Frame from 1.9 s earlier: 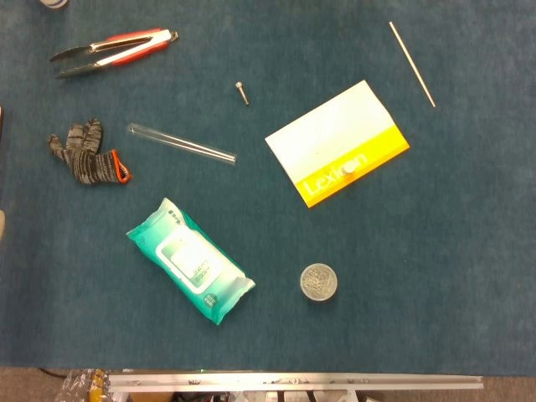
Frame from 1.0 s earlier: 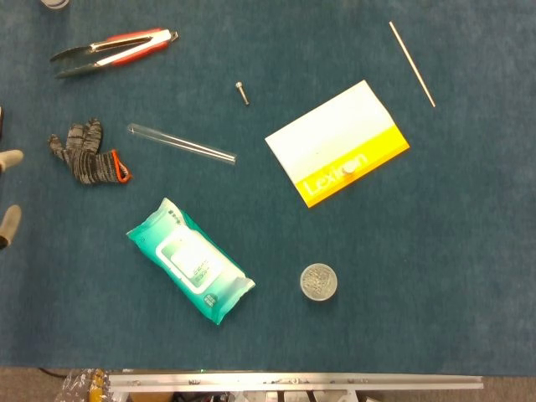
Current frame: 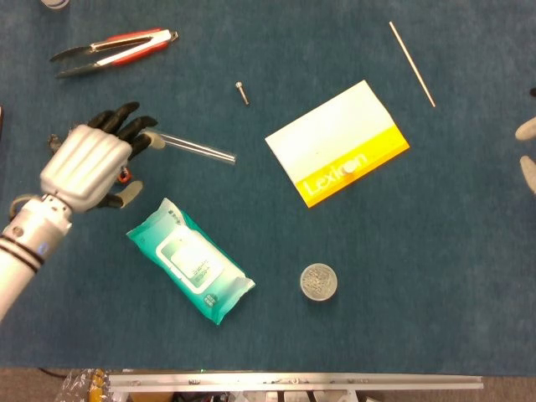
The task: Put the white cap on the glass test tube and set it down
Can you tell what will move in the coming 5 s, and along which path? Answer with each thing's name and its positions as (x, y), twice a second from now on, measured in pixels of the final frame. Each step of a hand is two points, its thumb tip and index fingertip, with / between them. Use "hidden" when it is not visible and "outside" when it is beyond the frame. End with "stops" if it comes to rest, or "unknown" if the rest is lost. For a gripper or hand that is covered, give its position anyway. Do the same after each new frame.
glass test tube: (183, 144) (183, 144) (183, 144) (183, 144) (183, 144) (182, 147) (183, 147) (176, 149) (169, 160) (166, 172) (168, 180)
left robot hand: (138, 184)/(161, 145) (158, 161)/(173, 133) (169, 150)/(179, 125) (169, 150)/(177, 129) (174, 153)/(179, 135) (178, 153)/(182, 140) (182, 154)/(183, 140) (177, 157)/(176, 143) (172, 168)/(171, 153) (168, 180)/(168, 165) (169, 189)/(170, 173)
right robot hand: (524, 159)/(518, 136) (533, 166)/(530, 142) outside outside outside outside outside outside (465, 158)/(455, 138) (422, 167)/(413, 149) (390, 173)/(381, 154)

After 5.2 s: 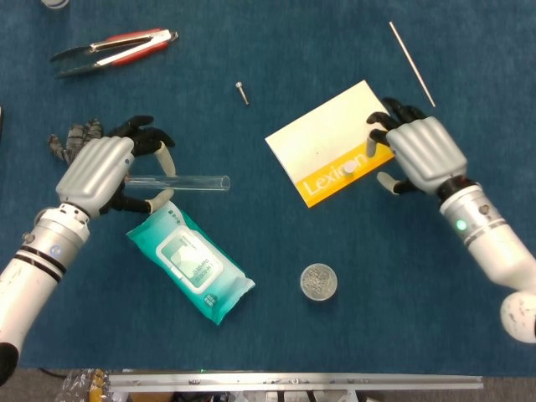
glass test tube: (170, 183) (170, 185) (170, 185) (169, 184) (168, 184) (168, 183) (167, 183) (172, 185) (197, 191) (215, 188) (224, 183)
white cap: (349, 168) (349, 168) (349, 168) (349, 168) (349, 168) (350, 168) (350, 159) (345, 145) (322, 134) (301, 136) (284, 145)
left robot hand: (171, 191)/(172, 175) (171, 193)/(172, 178) (172, 194)/(172, 178) (170, 193)/(171, 177) (170, 192)/(171, 176) (170, 191)/(170, 175) (170, 192)/(170, 176) (176, 194)/(176, 178) (202, 199)/(202, 183) (220, 196)/(222, 180) (228, 191)/(230, 175)
right robot hand: (380, 175)/(370, 154) (363, 178)/(353, 160) (356, 178)/(346, 159) (352, 176)/(342, 159) (350, 175)/(343, 159) (351, 174)/(346, 161) (352, 166)/(348, 153) (347, 154)/(344, 138) (326, 143)/(322, 126) (305, 146)/(300, 127) (288, 155)/(283, 136)

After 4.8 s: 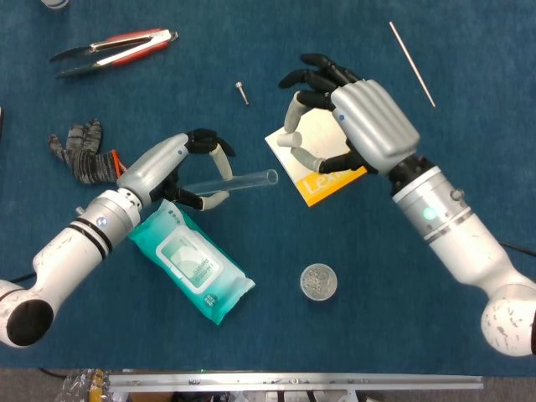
glass test tube: (222, 185) (226, 179) (222, 174) (221, 172) (223, 173) (223, 172) (221, 171) (220, 169) (223, 169) (220, 171) (206, 176)
white cap: (290, 140) (276, 153) (275, 155) (273, 158) (272, 159) (272, 161) (272, 163) (272, 164) (281, 161) (281, 164) (266, 172)
left robot hand: (227, 193)/(229, 178) (230, 187)/(232, 171) (226, 183)/(228, 167) (226, 180)/(227, 165) (228, 182)/(230, 166) (229, 181)/(231, 166) (229, 179)/(229, 165) (228, 178)/(228, 164) (226, 178)/(224, 165) (219, 181)/(217, 168) (206, 184)/(204, 171)
right robot hand: (294, 150)/(289, 131) (280, 162)/(276, 144) (280, 164)/(276, 147) (278, 167)/(273, 149) (276, 169)/(272, 150) (275, 170)/(271, 152) (275, 172)/(271, 154) (275, 173)/(271, 155) (277, 164)/(264, 139) (299, 146)/(281, 113) (350, 125)/(332, 89)

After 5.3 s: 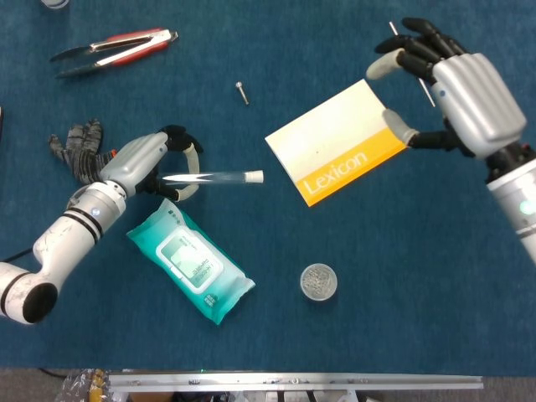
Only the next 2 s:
white cap: (255, 177) (247, 182) (244, 186) stops
left robot hand: (196, 186)/(195, 173) (191, 185)/(195, 165) (164, 171)/(175, 134) (82, 160)/(86, 115) (13, 173)/(8, 125)
right robot hand: (387, 113)/(370, 75) (403, 112)/(387, 74) (450, 113)/(437, 74) (509, 119)/(501, 79) outside

